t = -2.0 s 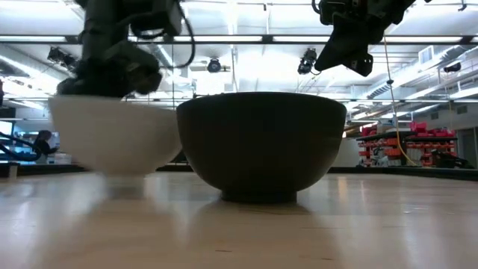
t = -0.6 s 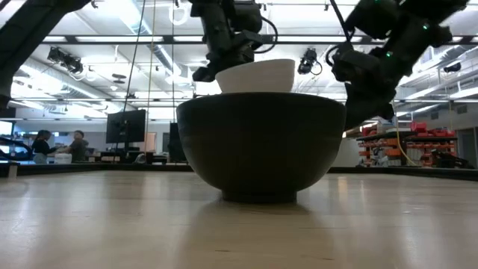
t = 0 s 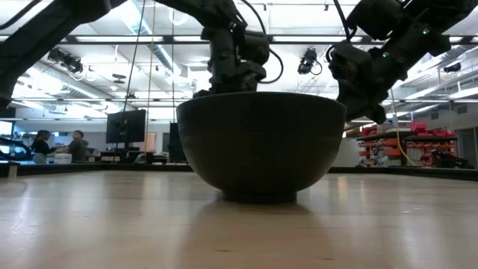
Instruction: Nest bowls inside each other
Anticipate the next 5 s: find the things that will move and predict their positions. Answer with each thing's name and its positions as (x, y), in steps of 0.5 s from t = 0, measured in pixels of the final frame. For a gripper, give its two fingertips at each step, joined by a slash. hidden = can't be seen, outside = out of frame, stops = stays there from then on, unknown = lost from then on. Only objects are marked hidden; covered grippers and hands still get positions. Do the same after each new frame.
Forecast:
robot's left gripper: (229, 124)/(229, 124) (232, 128)/(236, 126) (230, 128)/(239, 124) (230, 126)/(241, 120) (229, 111)/(240, 105) (225, 95)/(232, 90) (241, 96)/(241, 96) (232, 120)/(233, 119) (240, 100)/(240, 100) (238, 101)/(239, 101) (214, 105)/(215, 105)
robot's right gripper: (325, 127)/(325, 127) (325, 126)/(325, 126) (324, 126)/(324, 126) (322, 124)/(322, 125) (319, 121)/(319, 121) (305, 107)/(305, 108) (307, 110)/(307, 110) (307, 109)/(307, 109) (297, 99)/(297, 99) (284, 111)/(284, 111) (284, 88)/(284, 88)

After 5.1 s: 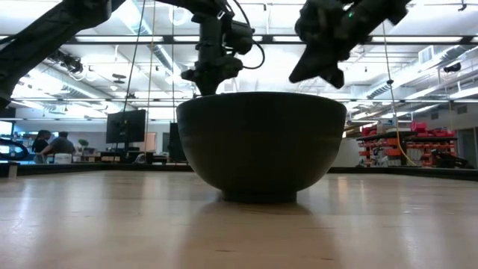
robot's left gripper: (208, 106)/(208, 105) (202, 108)/(203, 108) (196, 110)/(197, 110) (207, 82)/(208, 81) (206, 20)/(207, 20) outside outside (103, 37)/(103, 36) (81, 94)/(82, 94) (116, 116)/(119, 114) (105, 121)/(108, 119)
robot's right gripper: (291, 81)/(291, 82) (306, 64)/(306, 65) (313, 57)/(313, 58) (312, 58)/(312, 59) (311, 59)/(311, 60) (311, 60)/(311, 61) (313, 58)/(314, 59) (312, 61)/(312, 62) (314, 64)/(314, 65) (330, 86)/(330, 87) (307, 109)/(308, 110)

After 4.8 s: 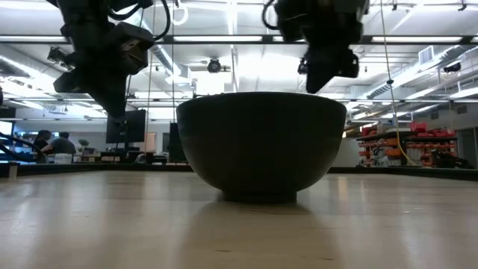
black bowl: (261, 145) (261, 145) (262, 145) (266, 146) (277, 63) (277, 58) (268, 79) (263, 94) (258, 110) (253, 119) (253, 119)
robot's left gripper: (118, 118)/(121, 116) (91, 125)/(95, 123) (92, 124)/(96, 123) (95, 124)/(98, 123) (100, 124)/(103, 123) (104, 123)/(106, 123) (118, 122)/(120, 121) (131, 124)/(132, 124) stops
robot's right gripper: (313, 92)/(314, 93) (309, 111)/(311, 117) (295, 138)/(300, 144) (294, 154)/(297, 156) (288, 104)/(288, 105) (296, 78)/(296, 78) (274, 80)/(274, 80) (260, 91)/(261, 91) (266, 111)/(267, 111) (266, 117)/(267, 118) (267, 105)/(271, 107)

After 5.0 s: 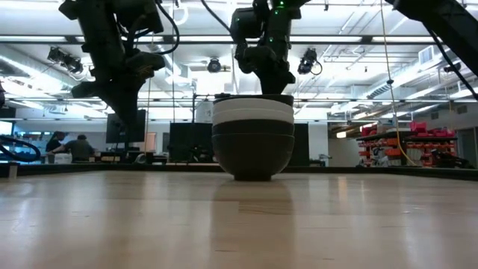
robot's left gripper: (132, 125)/(134, 124) (132, 125)/(134, 124) (132, 125)/(134, 124) (133, 124)/(135, 124) (148, 119)/(149, 119) (165, 109)/(166, 109) (166, 82)/(167, 82) (163, 67)/(164, 65) (166, 59)/(167, 58) (177, 34)/(178, 32) (177, 20)/(178, 17)
robot's right gripper: (267, 105)/(271, 107) (260, 89)/(261, 90) (261, 103)/(261, 103) (260, 106)/(260, 106) (259, 55)/(259, 55) outside outside outside outside outside outside

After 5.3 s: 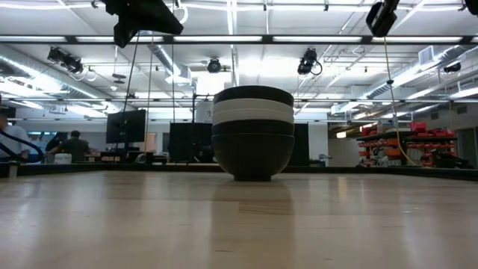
robot's left gripper: (180, 32)/(181, 30) outside outside outside outside outside outside outside outside (108, 8)/(106, 5) (110, 48)/(109, 45)
robot's right gripper: outside outside outside outside outside outside outside outside outside outside (424, 25)/(422, 28)

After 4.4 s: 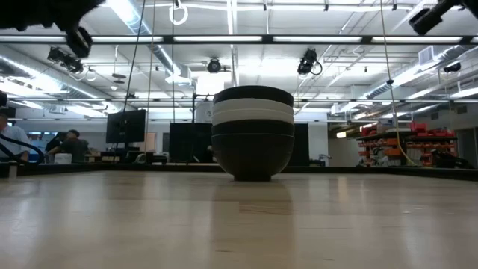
robot's left gripper: outside (108, 37)/(106, 34) (119, 69)/(118, 68) (119, 20)/(118, 18) (118, 16)/(117, 14) (124, 56)/(123, 55) (124, 65)/(123, 64) stops
robot's right gripper: outside (425, 8)/(423, 11) (418, 48)/(415, 50) (407, 52)/(405, 54) (407, 52)/(405, 54) (378, 67)/(378, 68) (369, 78)/(368, 79) (373, 74)/(372, 75) stops

